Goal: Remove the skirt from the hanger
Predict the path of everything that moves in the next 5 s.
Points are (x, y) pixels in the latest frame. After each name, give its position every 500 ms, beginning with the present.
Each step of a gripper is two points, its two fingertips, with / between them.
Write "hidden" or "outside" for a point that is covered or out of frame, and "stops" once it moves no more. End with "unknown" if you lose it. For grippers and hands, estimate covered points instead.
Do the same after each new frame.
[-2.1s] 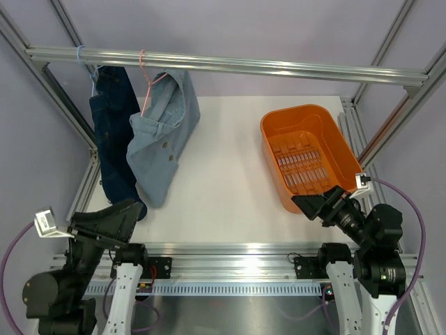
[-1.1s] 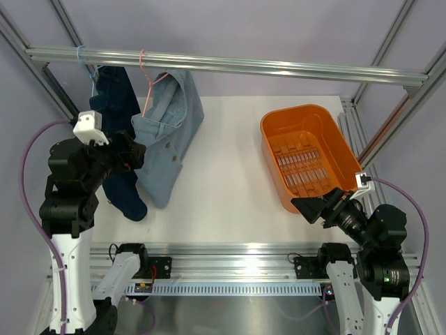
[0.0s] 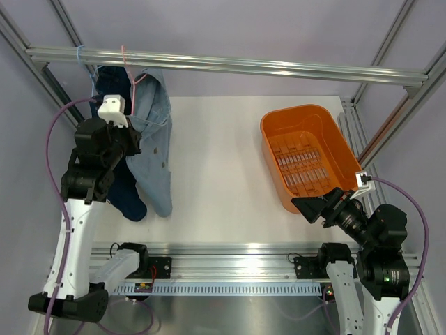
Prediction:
light blue denim skirt: (149, 140) (153, 138) (178, 186) (191, 202) (189, 221) (186, 225) (185, 230) (196, 220) (209, 212) (207, 211) (207, 219)
pink wire hanger: (137, 96) (137, 95) (167, 145) (197, 156) (199, 175) (198, 178) (205, 183) (219, 181) (236, 181) (247, 182) (261, 180)
robot's left gripper: (138, 133)/(139, 133) (138, 133)/(140, 133) (164, 185)/(165, 185) (186, 196)/(186, 196) (183, 213)/(183, 213) (181, 217)/(182, 217) (172, 211)/(182, 222) (164, 217)/(177, 226) (172, 224)/(172, 224) (161, 217)/(161, 217) (159, 216)/(159, 216)
robot's right gripper: (294, 198)/(307, 199) (293, 197)/(307, 198) (286, 168)/(299, 169) (238, 165)/(254, 161) (194, 160)/(211, 154) (181, 163)/(195, 156) (199, 161)/(199, 161) (217, 158)/(217, 158) (232, 154)/(233, 154) (259, 155)/(259, 155) (266, 158)/(266, 158)

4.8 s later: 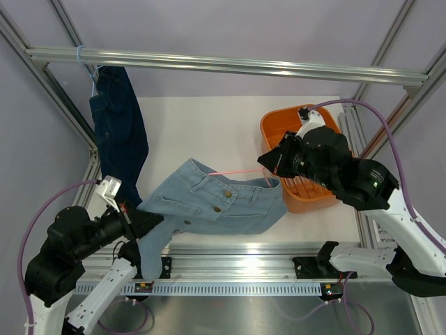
light blue denim skirt: (206, 209) (209, 238) (231, 248) (248, 251) stops
pink wire hanger: (254, 184) (276, 170) (260, 183) (237, 206) (221, 216) (215, 216) (186, 163) (165, 112) (161, 98) (165, 104) (163, 103)
robot's left gripper: (161, 215)/(161, 215) (142, 228)/(142, 228) (157, 212)/(171, 223) (160, 174)/(173, 192) (186, 194)/(193, 211) (194, 212)/(194, 212) (169, 178)/(169, 178) (172, 105)/(172, 105) (161, 114)/(161, 114) (147, 122)/(173, 122) (132, 133)/(160, 130)
robot's right gripper: (264, 157)/(264, 157) (300, 148)/(301, 148) (270, 146)/(271, 146) (237, 179)/(237, 179) (213, 181)/(213, 181) (203, 183)/(204, 182) (245, 166)/(269, 156) (263, 201)/(286, 195) (272, 204)/(293, 198) (242, 217)/(266, 210) (242, 245)/(267, 242)

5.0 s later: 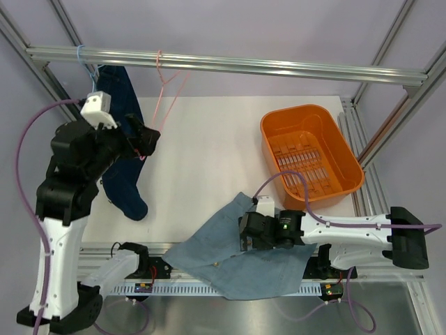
light blue denim skirt: (248, 251) (248, 251) (279, 221) (310, 191) (340, 161) (317, 167) (309, 168) stops
dark blue denim skirt: (118, 141) (118, 141) (118, 141) (118, 141) (118, 141) (118, 141) (118, 141) (118, 141) (118, 141) (106, 126) (107, 139)
blue wire hanger: (96, 92) (96, 92) (96, 92) (96, 92) (96, 92) (96, 92) (96, 92) (96, 92) (96, 92) (73, 89) (75, 106)
robot's left gripper: (131, 134)/(158, 132) (122, 157)/(147, 151) (118, 168)/(142, 163) (116, 175)/(140, 171) (118, 178)/(141, 174) (106, 177)/(132, 168) (79, 158)/(110, 142) (90, 147)/(115, 137) (91, 137)/(109, 128) (99, 126)/(100, 125) (97, 142)/(97, 142)
robot's right gripper: (243, 245)/(268, 242) (230, 238)/(253, 246) (236, 236)/(236, 236) (248, 123)/(249, 123) (335, 127)/(336, 127) (307, 141)/(319, 145) (295, 147)/(320, 155) (299, 171)/(322, 174) (302, 177)/(325, 177) stops

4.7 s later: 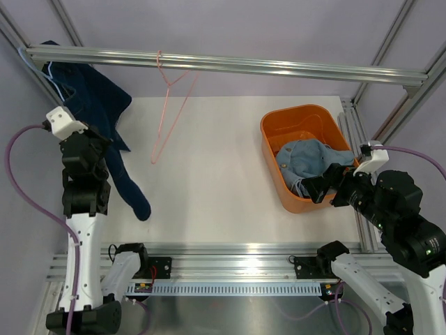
light blue denim skirt: (309, 167) (309, 167) (309, 167) (310, 167) (314, 167) (320, 167) (323, 164) stops
pink wire hanger: (171, 104) (168, 104) (165, 104) (168, 104) (169, 104) (162, 104) (161, 103) (164, 104) (167, 104) (164, 104) (168, 104)
dark blue denim skirt: (99, 119) (115, 158) (131, 197) (160, 210) (197, 210) (219, 217) (218, 220) (216, 222) (215, 223) (215, 223) (212, 226)
blue wire hanger: (61, 88) (87, 122) (112, 157) (153, 173) (206, 182) (236, 191) (227, 190) (224, 189) (222, 189) stops
orange plastic basket: (309, 158) (309, 158) (309, 158) (309, 158) (312, 158) (318, 158) stops
robot's left gripper: (92, 127)/(93, 126) (102, 161)/(103, 161) (106, 186)/(107, 185) (168, 196)/(168, 196) (215, 214)/(215, 214) (220, 223)/(221, 222) (212, 228)/(212, 228) (207, 229)/(207, 229) (206, 230)/(206, 230) (205, 230)/(205, 230) (203, 231)/(203, 231)
robot's right gripper: (304, 180)/(328, 179) (289, 179)/(312, 176) (279, 170)/(300, 164) (281, 172)/(301, 166) (268, 161)/(288, 158) (252, 173)/(265, 170) (227, 177)/(240, 171) (212, 177)/(227, 170) (204, 177)/(219, 169) (205, 179)/(217, 172) (210, 178)/(211, 178)

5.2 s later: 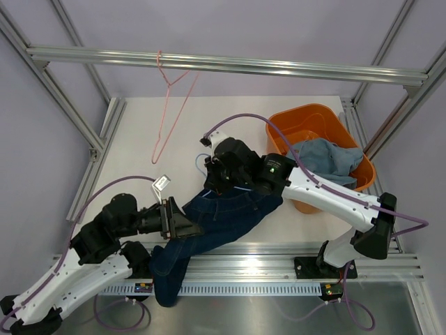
blue wire hanger: (220, 193) (220, 194) (216, 194) (212, 193) (210, 189) (208, 185) (208, 182) (208, 180) (211, 177) (215, 173) (221, 164)
robot's left gripper: (199, 229)/(204, 229) (197, 224)/(207, 224) (204, 223)/(205, 223) (196, 225)/(196, 225) (193, 227)/(193, 227) (196, 217)/(197, 217) (199, 214)/(199, 214) (198, 214)/(198, 215) (199, 211)/(201, 215) (185, 211)/(189, 223) (195, 226)/(198, 228)
robot's right gripper: (209, 184)/(210, 184) (207, 187)/(208, 186) (202, 190)/(203, 190) (210, 185)/(234, 171) (232, 199)/(250, 190) (204, 181)/(219, 184) (199, 176)/(208, 182) (202, 168)/(208, 175) (192, 167)/(192, 167) (205, 160)/(205, 160) (215, 147)/(215, 147)

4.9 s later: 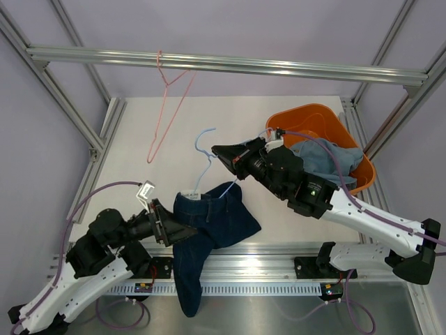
dark blue denim skirt: (209, 233) (210, 235) (209, 236) (209, 236) (209, 236) (209, 236) (210, 235) (211, 239) (212, 241) stops
blue wire hanger: (221, 165) (223, 152) (216, 138) (201, 122) (196, 114) (198, 111) (211, 104) (214, 102) (210, 104) (212, 104) (217, 105)
robot's left gripper: (192, 222)/(197, 229) (194, 230)/(196, 233) (192, 237)/(192, 237) (190, 238)/(191, 238) (191, 238)/(192, 238) (191, 238)/(191, 238) (194, 236)/(195, 236) (203, 233)/(203, 233) (202, 227)/(215, 222) (194, 220)/(208, 212) (172, 228)/(185, 219)
robot's right gripper: (215, 148)/(215, 148) (223, 130)/(223, 130) (218, 114)/(218, 114) (207, 90)/(207, 90) (204, 80)/(204, 80) (207, 82)/(207, 82) (222, 88)/(219, 109) (270, 112)/(276, 128) (259, 196)/(279, 201) (234, 226)/(254, 224) (206, 239)/(228, 231)

